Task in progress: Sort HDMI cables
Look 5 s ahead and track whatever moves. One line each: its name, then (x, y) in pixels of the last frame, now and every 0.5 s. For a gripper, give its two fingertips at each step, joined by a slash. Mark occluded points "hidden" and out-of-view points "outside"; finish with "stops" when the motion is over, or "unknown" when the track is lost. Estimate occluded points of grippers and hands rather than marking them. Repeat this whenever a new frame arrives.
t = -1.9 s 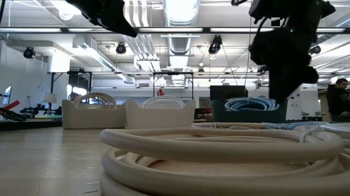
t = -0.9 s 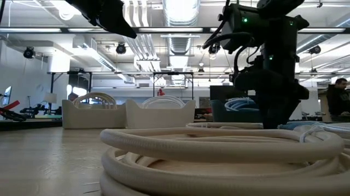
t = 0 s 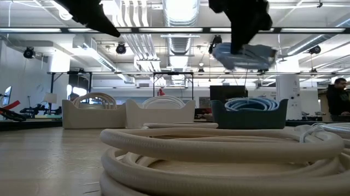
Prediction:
blue coiled cable: (244, 57) (243, 71) (248, 91) (252, 103) stops
beige coiled cable: (180, 130) (180, 130) (180, 130) (180, 130) (180, 130) (180, 130) (178, 130) (174, 125) (145, 79) (142, 74) (132, 71)
robot's left gripper: (115, 32)/(118, 34) (111, 35)/(112, 36) (111, 36)/(113, 37) (111, 36)/(113, 37) (110, 38)/(112, 38) (104, 55)/(106, 56) (109, 67)/(110, 63) (100, 90)/(103, 79) (104, 80)/(106, 66) (110, 65)/(110, 50) (112, 63)/(112, 50)
robot's right gripper: (234, 54)/(235, 54) (232, 74)/(234, 74) (232, 98)/(234, 97) (235, 103)/(240, 100) (209, 82)/(216, 81) (187, 86)/(194, 91) (189, 134)/(196, 135) (181, 125)/(181, 125) (152, 77)/(152, 77) (150, 74)/(150, 74) (140, 65)/(140, 65)

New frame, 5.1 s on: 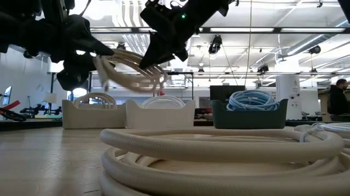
beige coiled cable: (130, 71) (121, 77) (108, 71) (95, 65) (95, 80) (98, 94) (97, 96) (92, 101) stops
robot's left gripper: (111, 63)/(111, 53) (111, 57)/(111, 54) (90, 40)/(91, 38) (88, 35)/(89, 34) (98, 69)/(99, 69) (98, 84)/(99, 83) (95, 86)/(96, 85) (86, 84)/(88, 85) (87, 75)/(90, 78) (109, 67)/(111, 64) (120, 58)/(118, 50)
robot's right gripper: (141, 66)/(141, 67) (143, 69)/(146, 71) (149, 74)/(153, 75) (149, 74)/(152, 75) (142, 67)/(145, 68) (145, 72)/(148, 72) (147, 75)/(150, 76) (147, 76)/(150, 77) (149, 77)/(152, 78) (170, 80)/(172, 86) (213, 102)/(213, 112)

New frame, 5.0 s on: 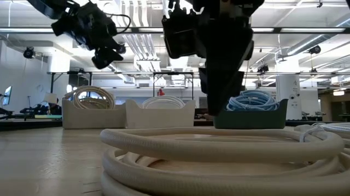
beige coiled cable: (225, 163) (227, 162) (237, 163) (243, 158) (249, 154) (196, 131) (175, 118) (163, 97) (181, 113) (207, 138) (205, 138)
robot's left gripper: (120, 58)/(118, 50) (119, 64)/(117, 55) (119, 64)/(118, 55) (119, 64)/(118, 55) (119, 64)/(118, 56) (117, 61)/(115, 49) (115, 73)/(115, 57) (116, 64)/(115, 46) (122, 53)/(119, 35) (123, 60)/(121, 42) (123, 60)/(121, 43)
robot's right gripper: (213, 102)/(213, 112) (264, 157)/(258, 162) (283, 123)/(273, 132) (281, 156)/(269, 160) (240, 149)/(240, 149) (195, 112)/(195, 112) (180, 94)/(180, 94) (167, 61)/(167, 61) (173, 76)/(173, 76) (190, 115)/(189, 115) (221, 127)/(214, 128)

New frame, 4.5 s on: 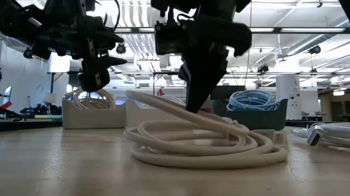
beige coiled cable: (207, 138) (205, 138) (203, 138) (201, 137) (201, 134) (199, 134) (232, 140) (171, 85) (162, 77) (154, 77) (141, 81)
robot's left gripper: (123, 60)/(121, 42) (123, 60)/(121, 43) (122, 60)/(121, 43) (122, 59)/(120, 42) (122, 59)/(120, 42) (122, 59)/(120, 42) (122, 59)/(120, 41) (126, 69)/(124, 53) (146, 67)/(145, 52) (151, 76)/(152, 70) (139, 73)/(139, 70)
robot's right gripper: (190, 115)/(189, 115) (221, 127)/(214, 128) (225, 122)/(217, 122) (221, 126)/(219, 124) (235, 119)/(243, 119) (226, 147)/(238, 144) (223, 144)/(224, 143) (183, 78)/(185, 77) (175, 69)/(176, 68) (168, 68)/(171, 66) (169, 72)/(174, 70)

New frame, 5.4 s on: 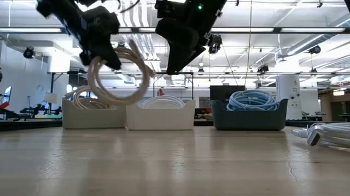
beige coiled cable: (120, 75) (112, 73) (102, 76) (94, 95) (93, 99) (92, 100) stops
white coiled cable: (330, 135) (330, 135) (330, 135) (330, 135) (330, 135) (330, 135) (330, 135) (330, 135) (329, 135) (328, 135) (280, 103)
robot's left gripper: (119, 67)/(119, 65) (96, 54)/(96, 54) (100, 70)/(101, 70) (93, 91)/(94, 91) (87, 92)/(88, 93) (80, 79)/(84, 81) (99, 57)/(102, 54) (111, 54)/(113, 49) (113, 59)/(114, 54) stops
robot's right gripper: (170, 73)/(176, 70) (169, 73)/(176, 71) (171, 76)/(177, 73) (170, 76)/(177, 74) (170, 76)/(177, 74) (172, 80)/(178, 81) (249, 76)/(253, 77) outside/(347, 101) outside outside/(344, 146) (303, 131)/(303, 131)

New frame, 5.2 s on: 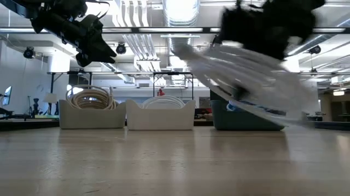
white coiled cable: (249, 83) (160, 32) (161, 52) (162, 71) (162, 89) (159, 102) (157, 107) stops
robot's left gripper: (112, 60)/(114, 56) (112, 60)/(114, 56) (111, 66)/(112, 62) (116, 64)/(117, 59) (121, 55)/(121, 49) (121, 55)/(121, 49) (121, 54)/(121, 49) (116, 32)/(115, 27) (104, 35)/(103, 31) (99, 47)/(98, 44) (92, 45)/(92, 44)
robot's right gripper: (237, 101)/(237, 101) (174, 35)/(175, 35) (185, 62)/(185, 62) (190, 74)/(190, 74) (178, 88)/(178, 88) (171, 97)/(174, 97) (171, 88)/(178, 86) (176, 45)/(179, 45) (206, 37)/(206, 40) (245, 36)/(240, 41) (269, 39)/(264, 44)

